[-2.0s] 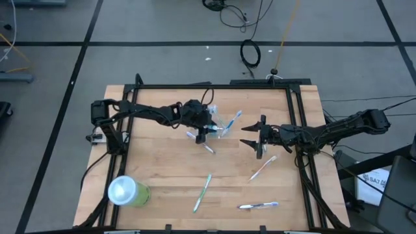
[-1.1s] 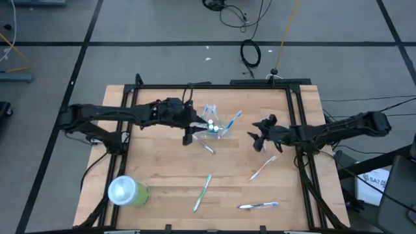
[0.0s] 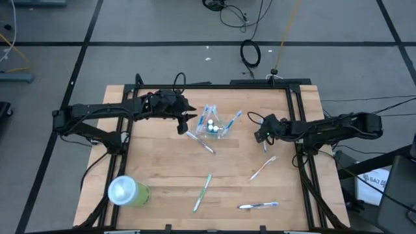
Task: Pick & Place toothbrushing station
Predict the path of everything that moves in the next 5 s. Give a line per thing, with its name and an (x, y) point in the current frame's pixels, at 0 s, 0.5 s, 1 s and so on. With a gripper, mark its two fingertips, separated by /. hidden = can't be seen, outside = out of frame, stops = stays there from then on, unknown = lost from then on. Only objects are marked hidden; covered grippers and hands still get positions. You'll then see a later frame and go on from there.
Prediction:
blue and white toothbrush: (264, 136) (266, 134) (262, 125) (248, 119) (231, 120) (220, 120) stops
robot's left gripper: (196, 110)/(197, 115) (197, 110)/(198, 116) (195, 117)/(197, 122) (188, 109)/(189, 114) (182, 103)/(184, 108) (182, 104)/(185, 109) (181, 105)/(184, 111) stops
robot's right gripper: (260, 130)/(267, 127) (262, 127)/(264, 126) (261, 122)/(261, 122) (247, 105)/(247, 105) (231, 111)/(231, 111) (215, 114)/(216, 114) (214, 118)/(214, 117) (216, 116)/(217, 114) (216, 115)/(220, 110) (209, 120)/(213, 111) (211, 119)/(216, 111)

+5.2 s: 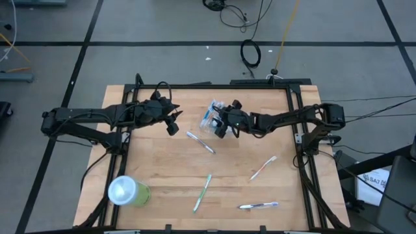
blue and white toothbrush: (220, 118) (220, 118) (220, 117) (229, 117) (231, 118) (228, 121) (229, 122) stops
robot's left gripper: (180, 106)/(182, 111) (180, 106)/(182, 111) (180, 106)/(182, 111) (179, 106)/(182, 112) (184, 103)/(187, 109) (187, 106)/(189, 111) (186, 107)/(188, 112) (186, 107)/(188, 112) (183, 115)/(185, 120) (189, 137)/(190, 142) (197, 138)/(197, 143)
robot's right gripper: (213, 118)/(218, 111) (214, 116)/(217, 112) (214, 112)/(214, 112) (224, 113)/(224, 113) (229, 114)/(229, 114) (226, 116)/(226, 116) (228, 118)/(228, 118) (229, 122)/(229, 121) (227, 122)/(231, 117) (233, 121)/(239, 112) (237, 123)/(242, 113)

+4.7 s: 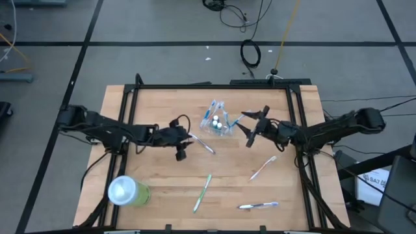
purple and white toothbrush: (201, 142) (201, 142) (201, 143) (201, 144) (200, 137) (196, 123) (194, 115) (198, 116) (204, 118) (208, 115) (207, 114)
robot's left gripper: (192, 138)/(193, 143) (196, 134)/(197, 141) (195, 136)/(195, 143) (193, 141)/(193, 145) (190, 138)/(190, 139) (192, 121)/(192, 121) (190, 110)/(190, 110) (196, 111)/(195, 111) (204, 117)/(201, 116) (208, 117)/(205, 117) (209, 124)/(206, 124)

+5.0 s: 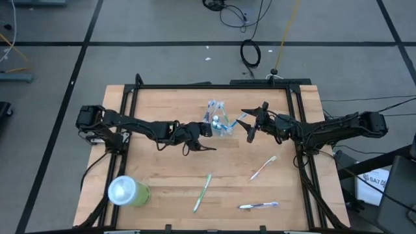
orange and white toothbrush: (263, 168) (263, 168) (263, 168) (263, 168) (263, 168) (263, 168) (263, 166) (253, 162) (241, 145) (238, 124) (239, 118)
robot's left gripper: (209, 124)/(206, 124) (206, 125)/(204, 126) (192, 125)/(192, 129) (188, 126)/(189, 130) stops
robot's right gripper: (237, 119)/(241, 110) (237, 119)/(241, 111) (234, 136)/(236, 125) (238, 159)/(237, 148) (257, 170)/(255, 159) (266, 168)/(264, 159) (268, 165)/(267, 161) (259, 165)/(259, 164) (241, 140)/(241, 140) (242, 116)/(242, 116) (243, 112)/(243, 112)

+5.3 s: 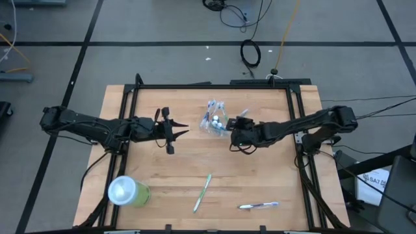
green and white toothbrush: (202, 193) (202, 193) (202, 193) (202, 193) (202, 193) (202, 193) (202, 193) (202, 193) (202, 193) (203, 194) (200, 182)
robot's left gripper: (189, 126)/(189, 130) (188, 126)/(189, 130) (188, 126)/(189, 130) (189, 130)/(189, 134) (191, 148)/(191, 151) (203, 163)/(203, 166) (203, 175)/(203, 178) (202, 183)/(203, 186) (203, 177)/(206, 183) (207, 180)/(209, 185) (209, 177)/(210, 179)
robot's right gripper: (239, 116)/(239, 116) (233, 123)/(232, 123) (232, 125)/(228, 123) (233, 134)/(230, 130) (228, 153)/(227, 147) (226, 154)/(226, 148) (225, 153)/(224, 147) (222, 143)/(222, 137) stops

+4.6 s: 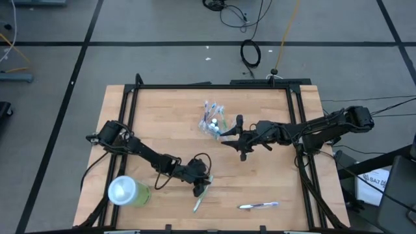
green and white toothbrush: (203, 194) (199, 179) (195, 156) (197, 114) (207, 108) (200, 106) (203, 111) stops
robot's left gripper: (207, 180)/(209, 185) (209, 177)/(210, 177) (205, 149)/(205, 149) (202, 106)/(202, 106) (209, 99)/(209, 99) (203, 98)/(203, 98) (205, 104)/(205, 104) (206, 109)/(207, 109) (201, 109)/(204, 112) (194, 110)/(200, 114) (198, 120)/(202, 127)
robot's right gripper: (221, 142)/(220, 135) (221, 142)/(220, 135) (224, 147)/(223, 141) (233, 151)/(232, 145) (241, 158)/(241, 153) (239, 165)/(238, 159) (237, 165)/(237, 159) (237, 165)/(236, 159) (237, 165)/(236, 159) (234, 165)/(233, 159) (237, 185)/(234, 175)

